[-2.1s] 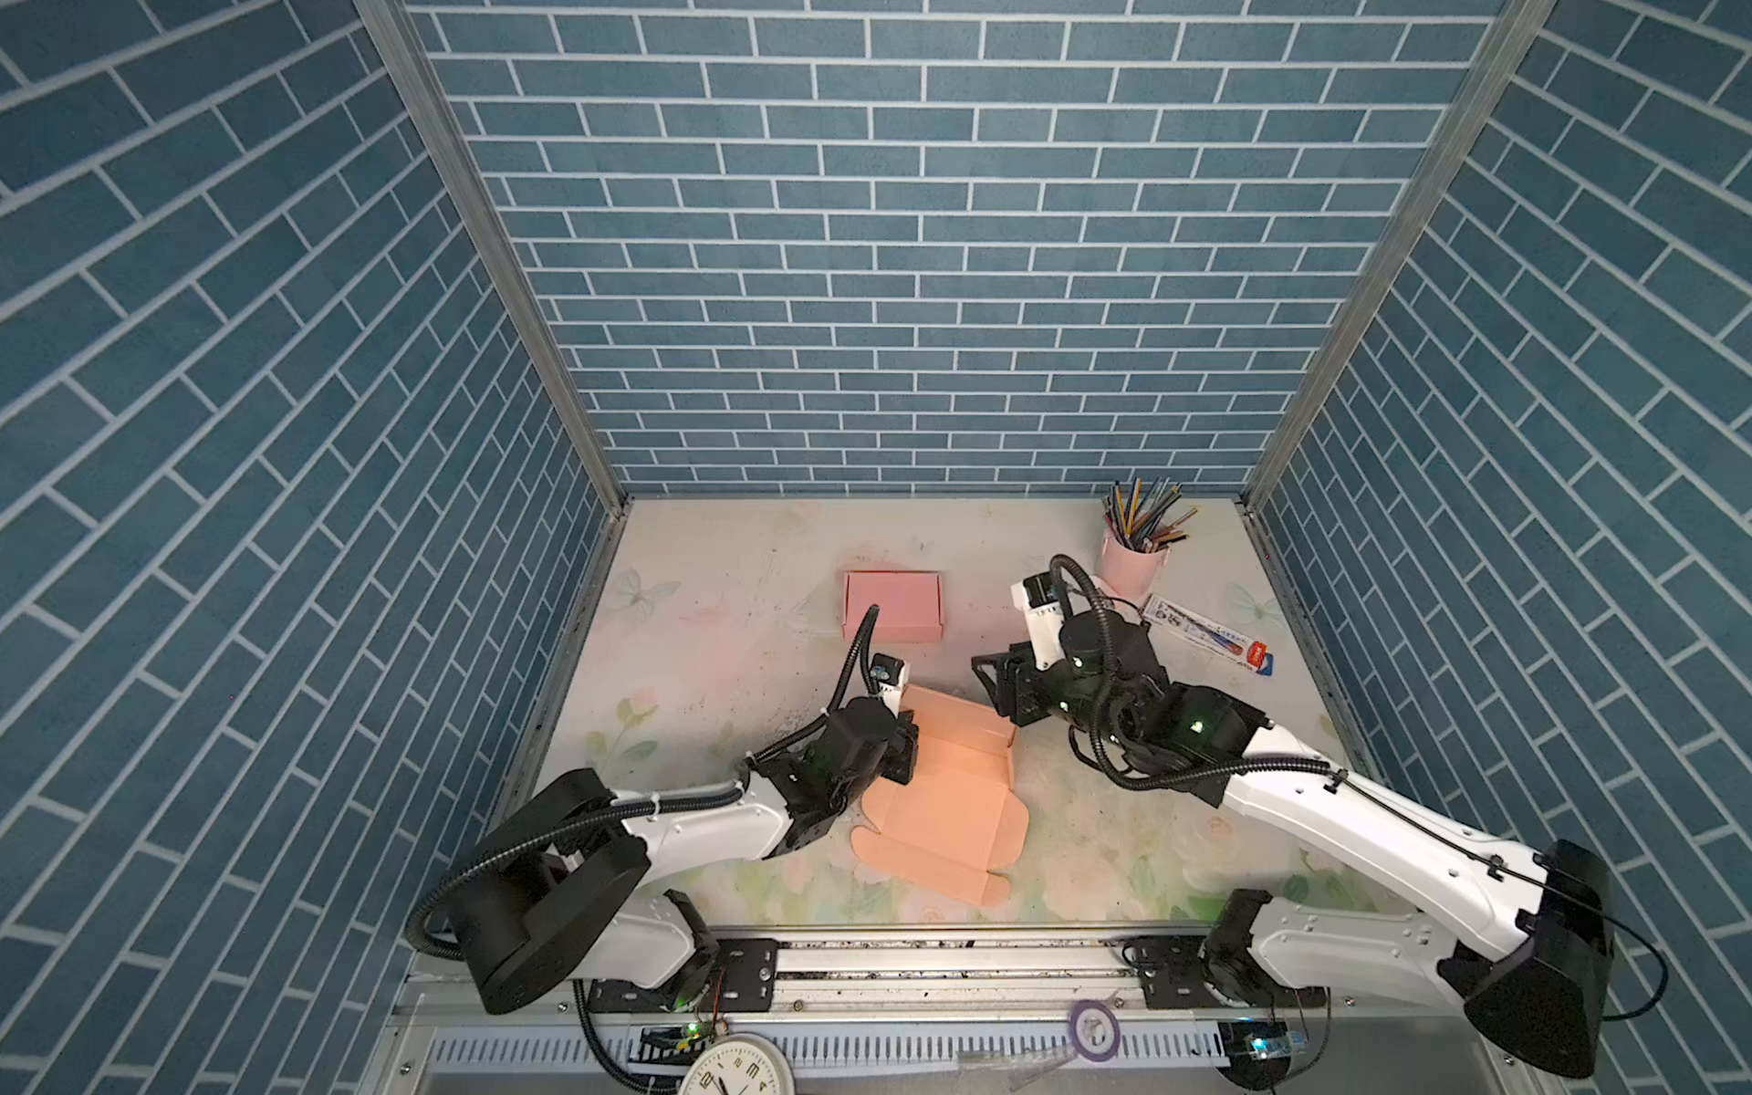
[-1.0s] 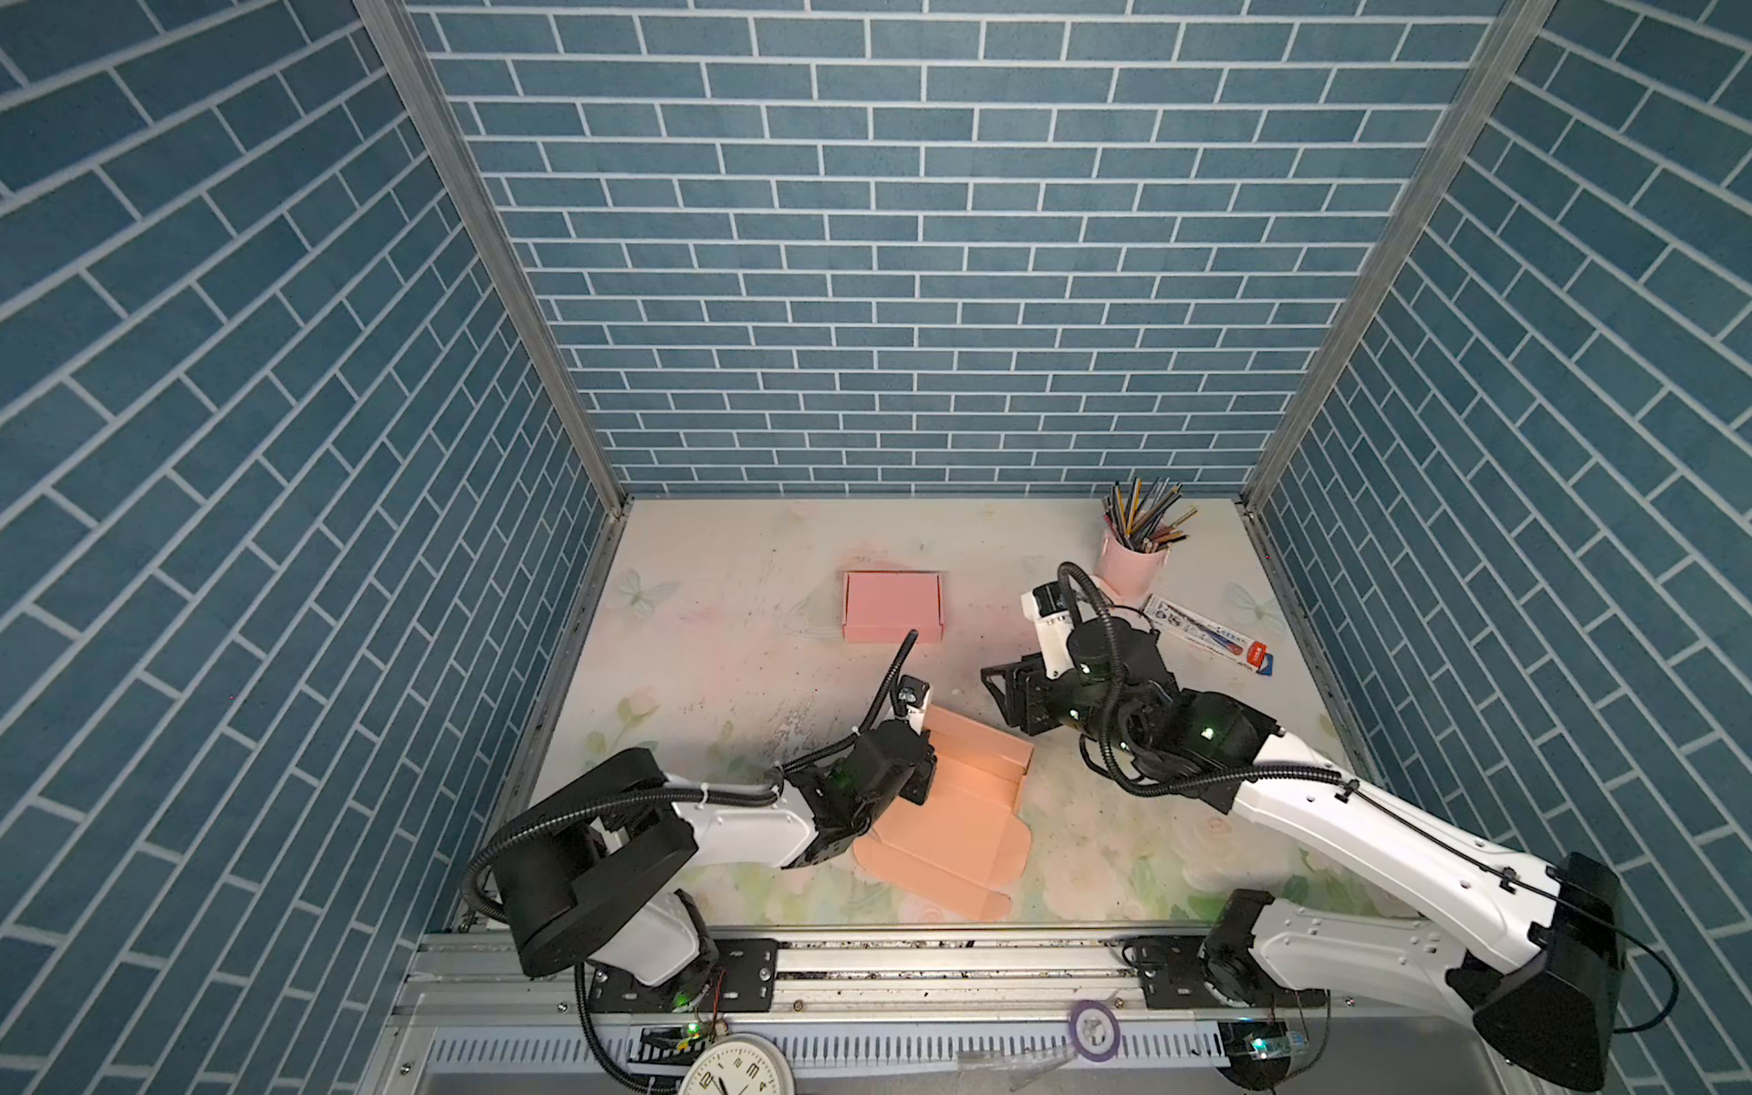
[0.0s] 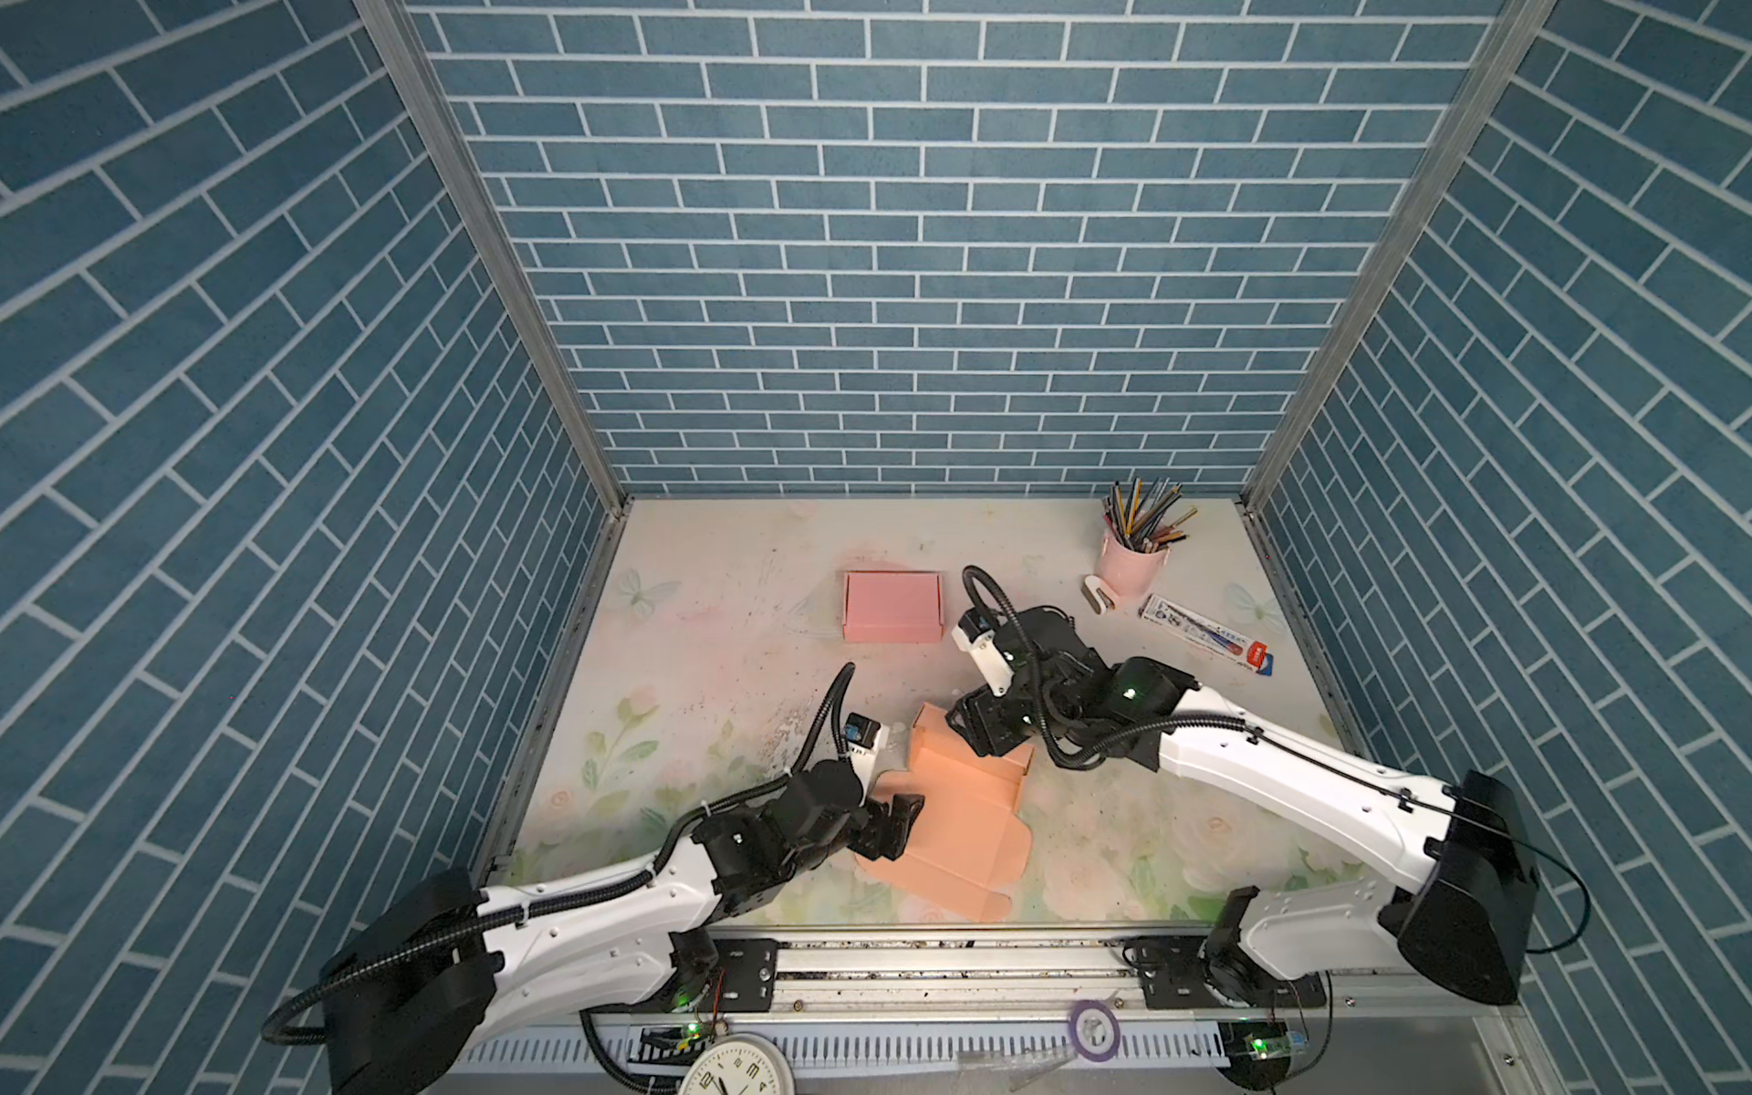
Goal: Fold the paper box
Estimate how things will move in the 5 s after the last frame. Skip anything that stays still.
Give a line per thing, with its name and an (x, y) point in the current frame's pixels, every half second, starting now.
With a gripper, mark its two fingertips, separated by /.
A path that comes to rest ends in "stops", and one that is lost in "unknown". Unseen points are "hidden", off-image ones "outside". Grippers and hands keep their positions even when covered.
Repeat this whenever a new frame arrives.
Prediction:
orange paper box: (950, 810) (949, 810) (948, 810) (946, 805) (943, 793) (957, 776) (975, 762) stops
robot's left gripper: (869, 777)/(921, 801) (849, 760)/(899, 768) (851, 748)/(901, 755) (850, 740)/(900, 746) (852, 722)/(902, 727) (842, 702)/(895, 703) (831, 719)/(884, 715) (867, 733)/(918, 730) (903, 763)/(942, 760) (909, 756)/(921, 753) (907, 749)/(910, 748)
robot's right gripper: (949, 719)/(985, 697) (939, 747)/(974, 722) (945, 741)/(979, 717) (963, 729)/(990, 712) (994, 728)/(1013, 719) (1016, 746)/(1034, 738) (1019, 747)/(1037, 739) (1019, 749)/(1037, 742) (1024, 756)/(1042, 748) (1025, 748)/(1048, 739) (1038, 720)/(1064, 709)

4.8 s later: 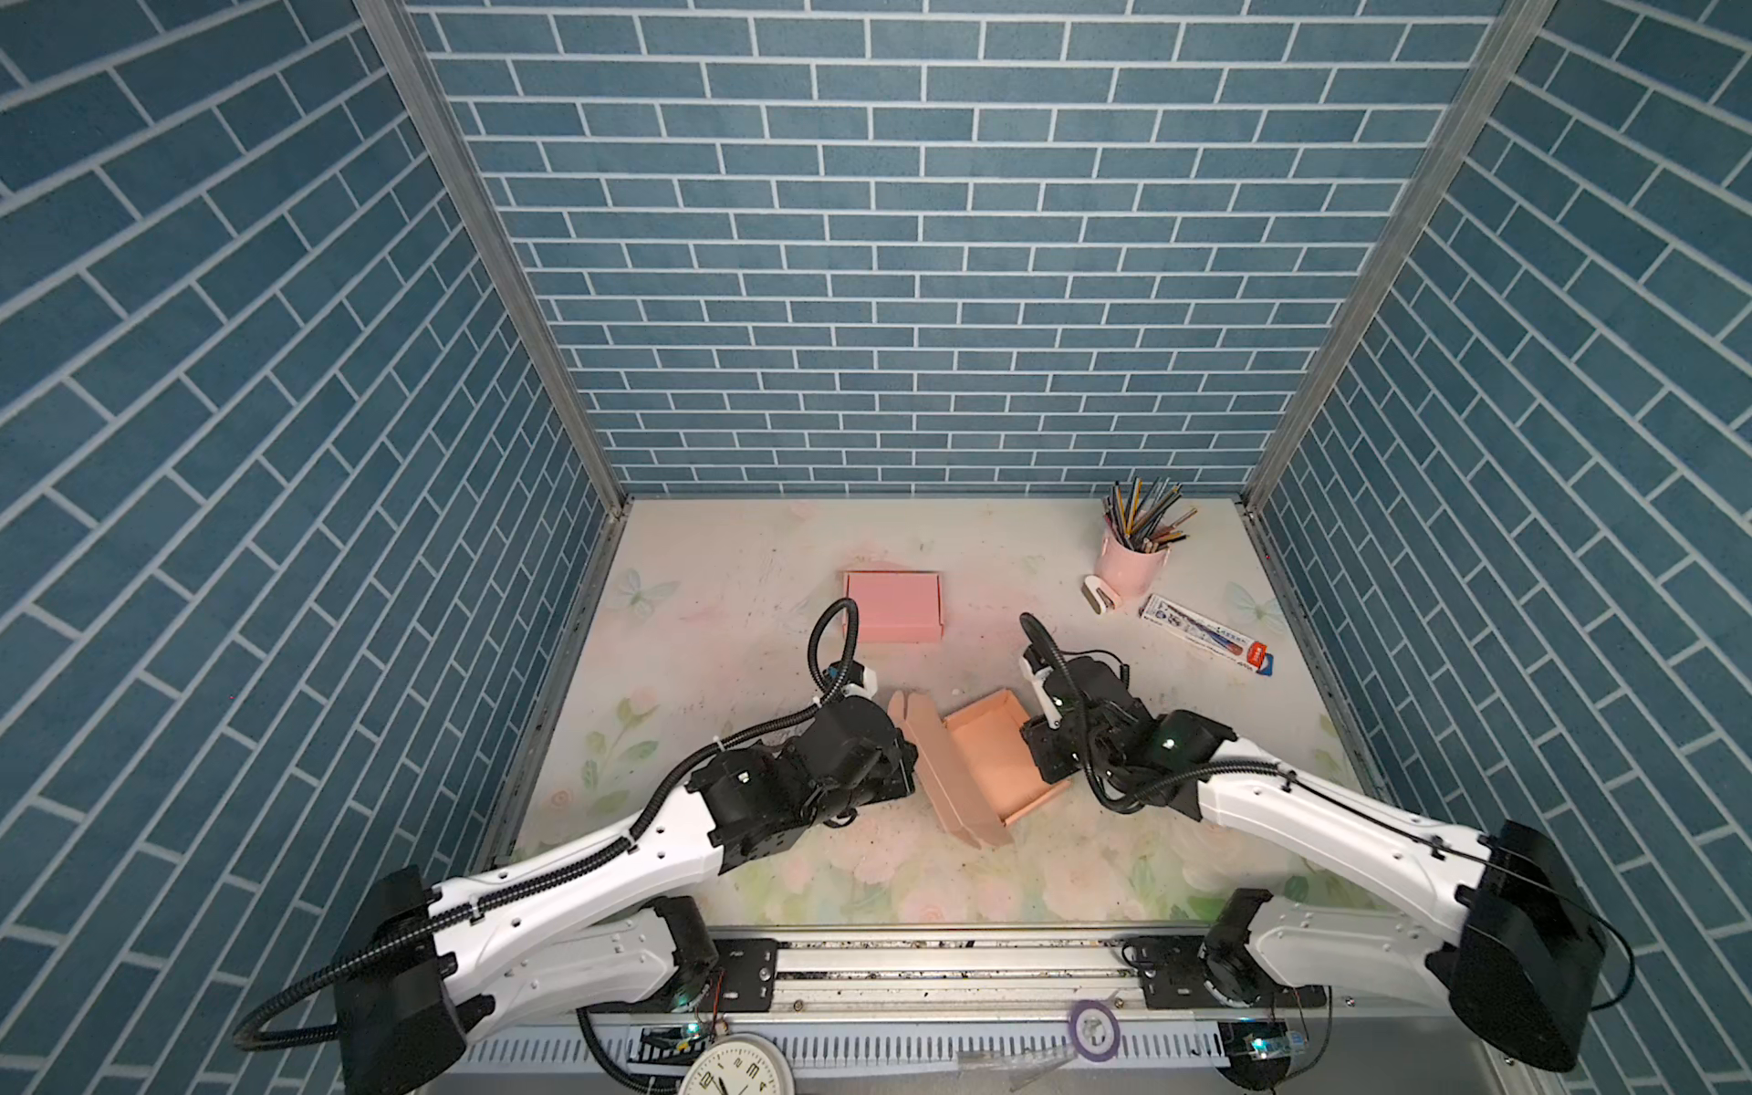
robot's left gripper: (908, 753)/(915, 751) (908, 741)/(909, 740) (929, 713)/(930, 714) (937, 696)/(938, 697) (942, 703)/(943, 704) (941, 705)/(942, 706) (940, 708)/(941, 708) (936, 709)/(937, 710) (933, 709)/(934, 710) (924, 707)/(935, 717) (888, 685)/(921, 706)
robot's right gripper: (1025, 731)/(1049, 720) (1043, 710)/(1070, 697) (1035, 700)/(1063, 680) (1013, 699)/(1039, 670) (999, 689)/(1020, 659) (984, 694)/(1003, 664) (975, 690)/(993, 660) (974, 687)/(980, 674) (974, 692)/(976, 687) (976, 693)/(977, 692) (1000, 707)/(1000, 706)

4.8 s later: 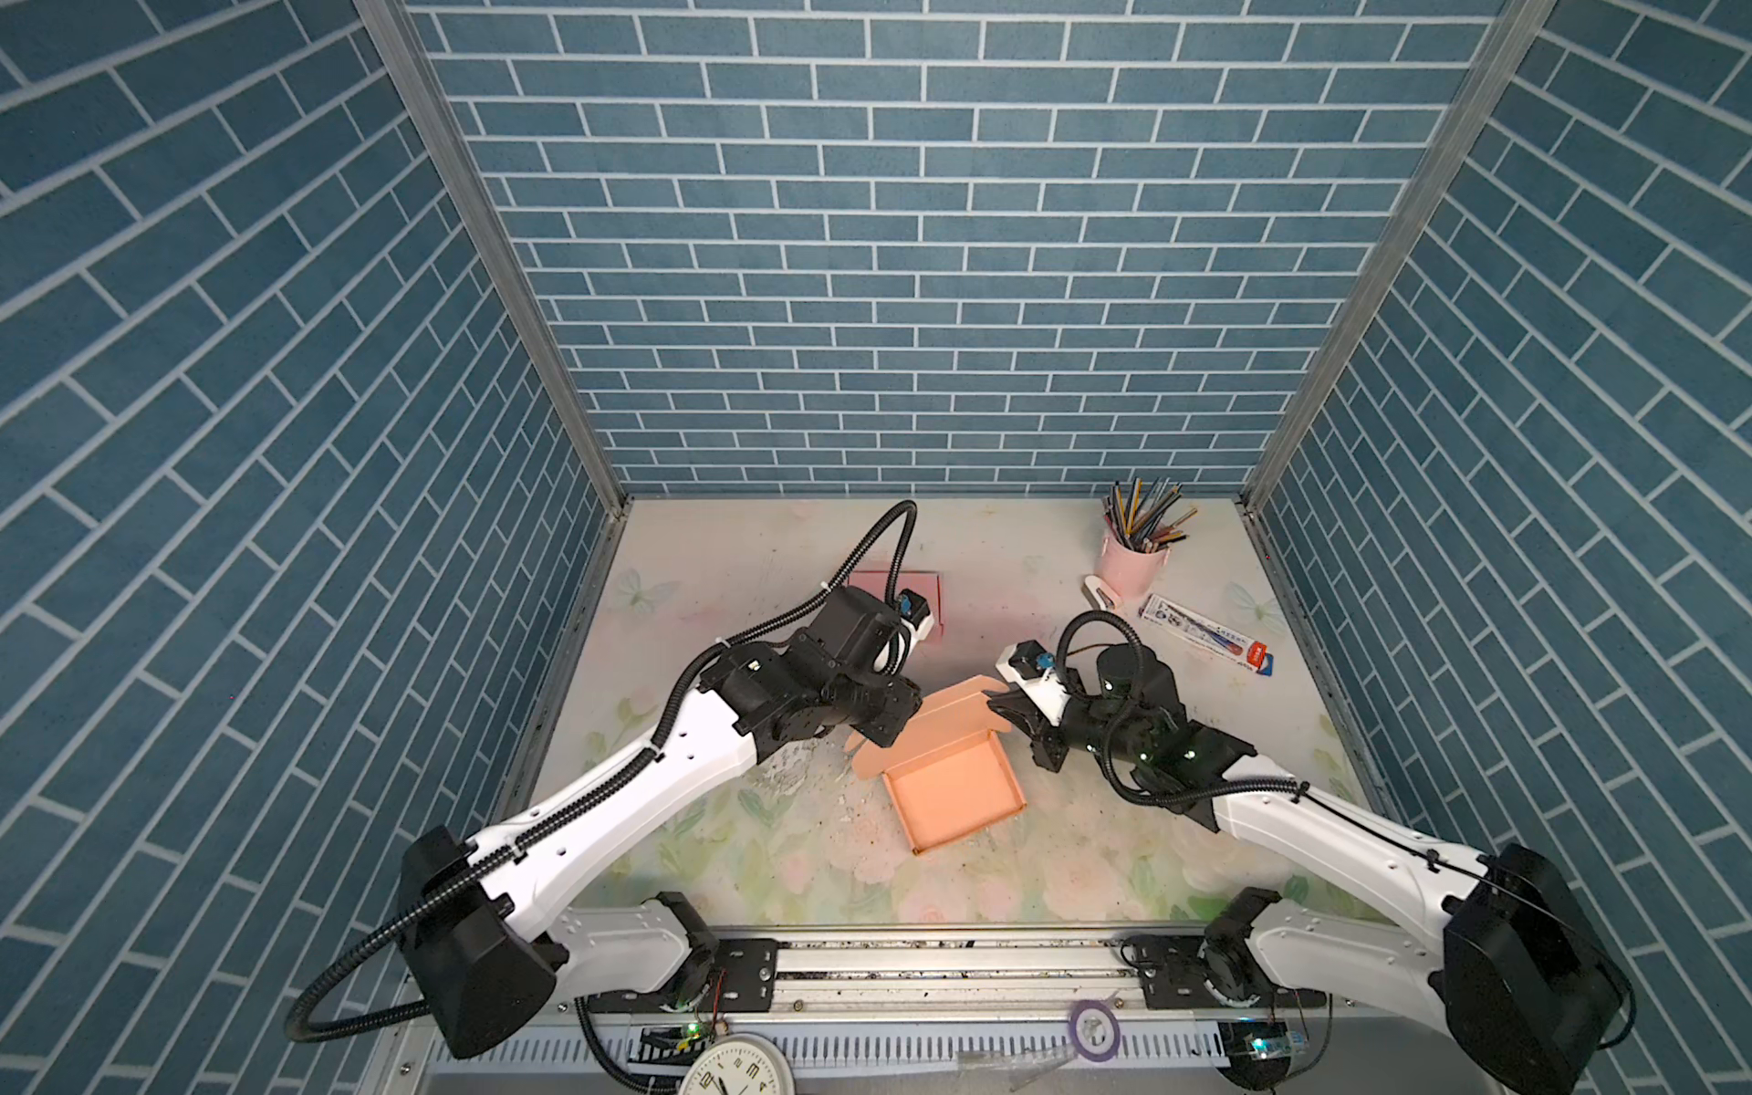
orange paper box: (942, 761) (959, 757) (966, 756) (965, 756) (961, 753) (958, 747) (955, 734) (951, 717) stops
robot's left gripper: (894, 689)/(920, 706) (884, 680)/(921, 701) (868, 698)/(909, 717) (871, 714)/(901, 724) (882, 718)/(893, 722) (889, 720)/(891, 721) (891, 706)/(893, 707) (892, 674)/(893, 674) (889, 681)/(890, 681) (889, 694)/(891, 695) (895, 707)/(897, 707)
robot's right gripper: (990, 703)/(991, 702) (1011, 704)/(1012, 704) (1021, 709)/(1021, 708) (1021, 709)/(1022, 709) (1021, 710)/(1022, 709) (1021, 710)/(1021, 710) (1015, 693)/(1016, 692) (1002, 670)/(1005, 668) (995, 673)/(1001, 671) stops

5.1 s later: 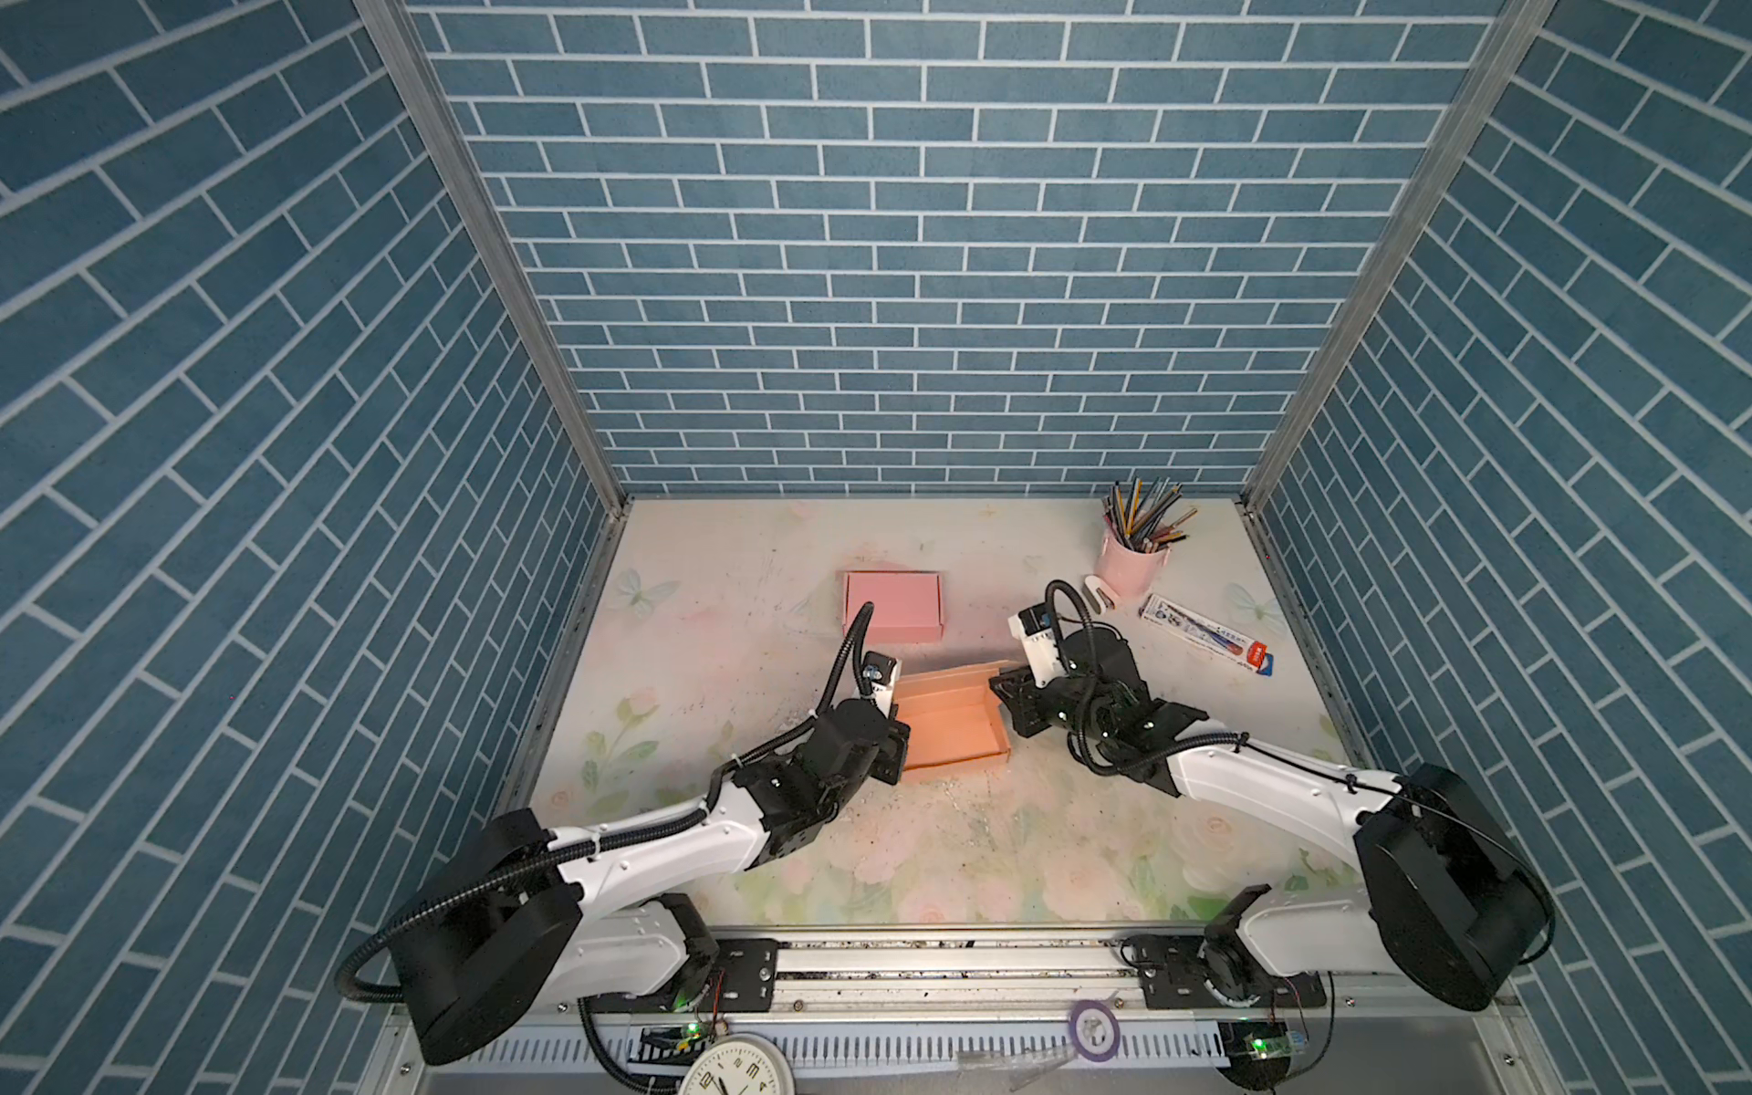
robot's left gripper: (896, 709)/(898, 710) (899, 717)/(901, 718) (897, 724)/(905, 728) (868, 731)/(923, 754) (856, 692)/(915, 702) (857, 684)/(913, 684) (864, 684)/(919, 683) (862, 697)/(916, 696) (860, 723)/(913, 720) (861, 734)/(912, 731) (861, 741)/(912, 738)
robot's right gripper: (989, 684)/(995, 681) (993, 695)/(999, 692) (993, 711)/(1009, 704) (1004, 718)/(1024, 709) (1004, 670)/(1037, 656) (984, 655)/(1019, 646) (989, 664)/(1022, 655) (993, 685)/(1026, 677) (997, 698)/(1030, 691) (1003, 716)/(1035, 709) (1004, 723)/(1036, 716)

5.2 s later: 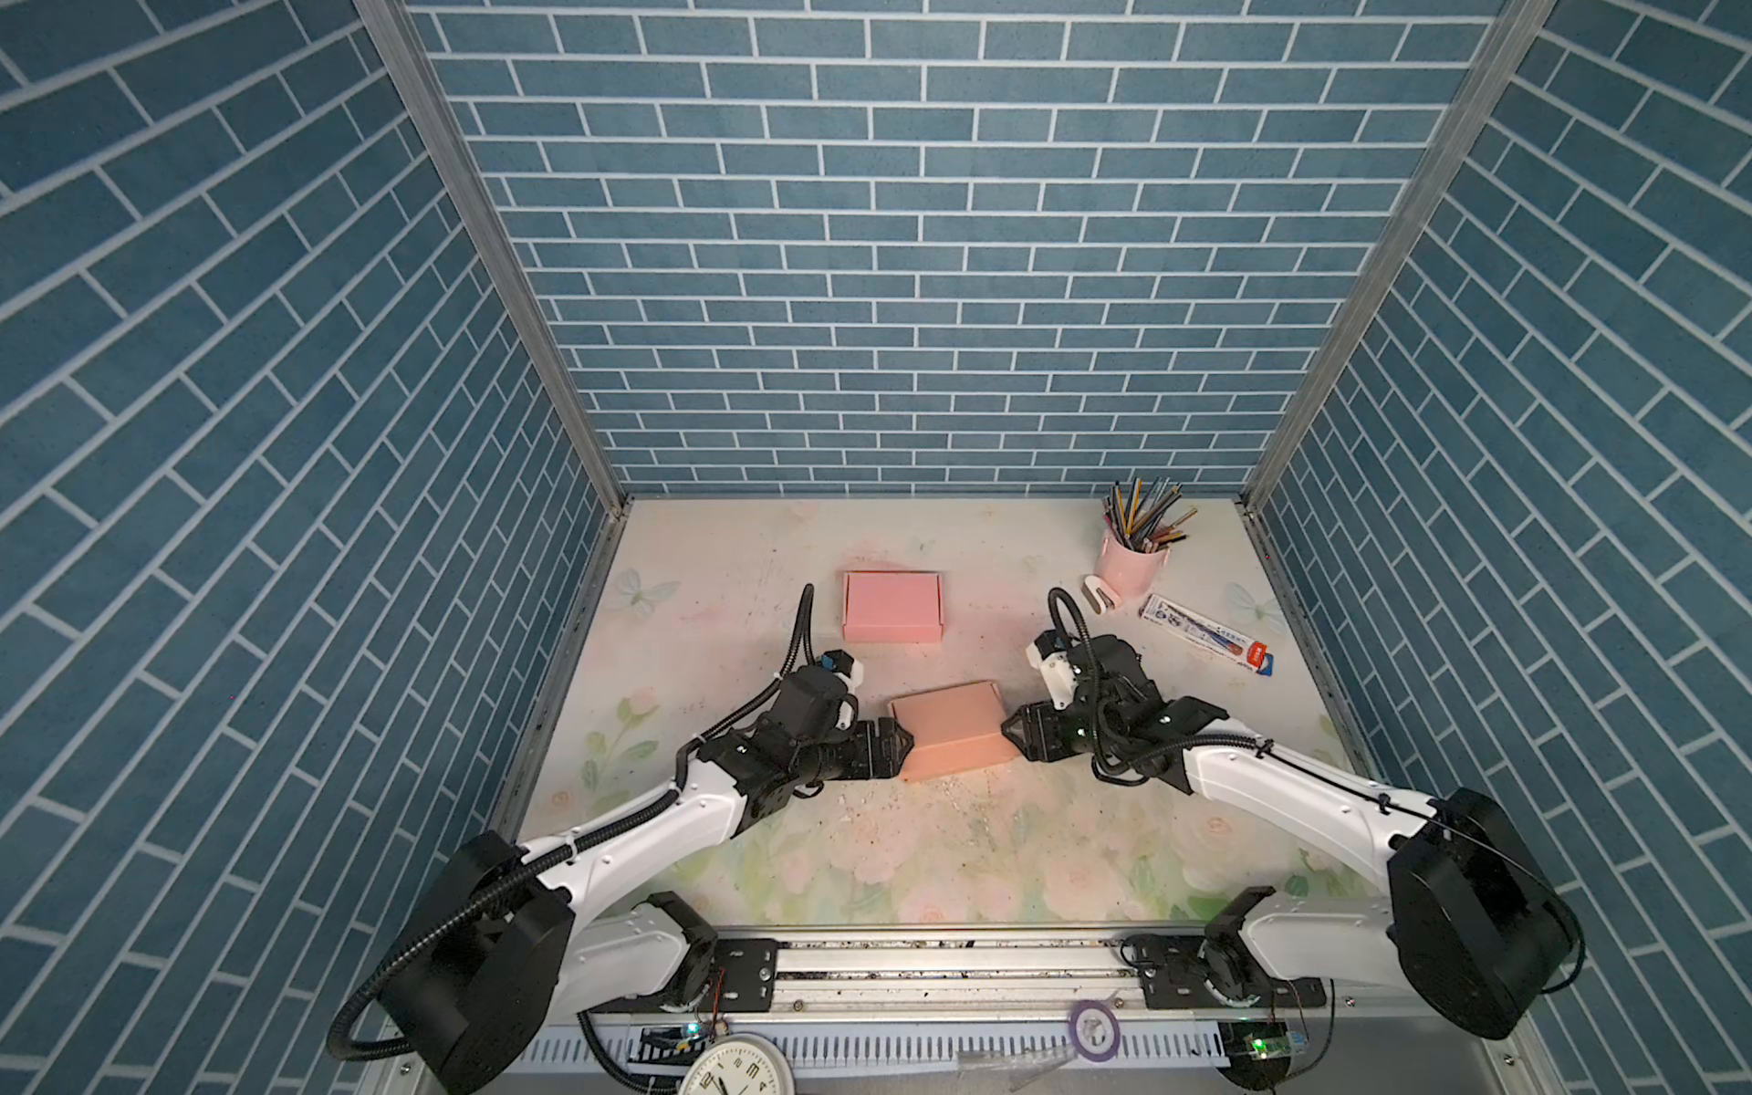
robot's left gripper: (861, 744)/(912, 742) (861, 750)/(913, 748) (860, 756)/(912, 753) (858, 761)/(910, 759) (856, 764)/(908, 762) (856, 766)/(908, 764) (861, 758)/(911, 758) (860, 745)/(909, 742) (875, 736)/(920, 733) (886, 726)/(924, 723) (890, 723)/(926, 721)

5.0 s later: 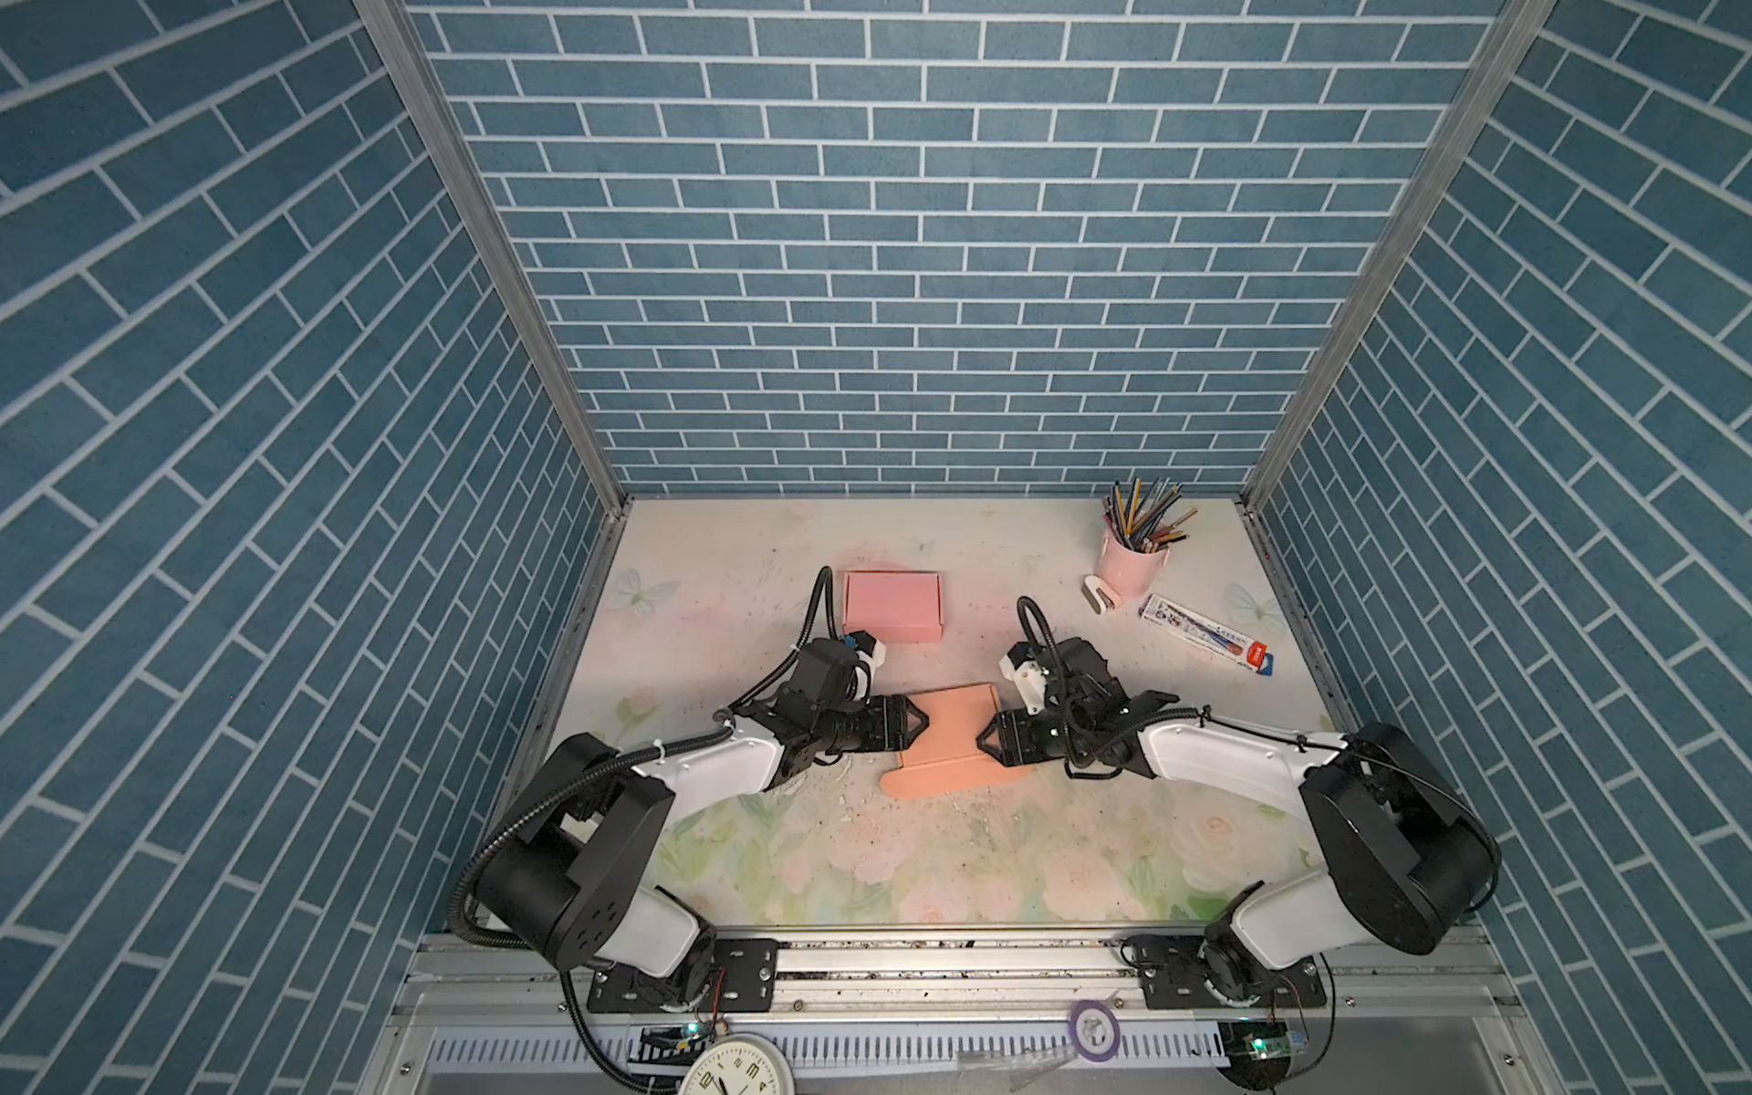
robot's left gripper: (890, 723)/(926, 721) (891, 720)/(927, 718) (884, 717)/(922, 717) (862, 729)/(902, 731) (867, 753)/(908, 759) (880, 764)/(921, 771) (892, 773)/(933, 781) (873, 755)/(915, 761) stops
robot's right gripper: (979, 743)/(1008, 739) (972, 751)/(1001, 748) (975, 750)/(1008, 746) (982, 753)/(1017, 750) (982, 780)/(1018, 777) (977, 780)/(1013, 777) (968, 785)/(1004, 781) stops

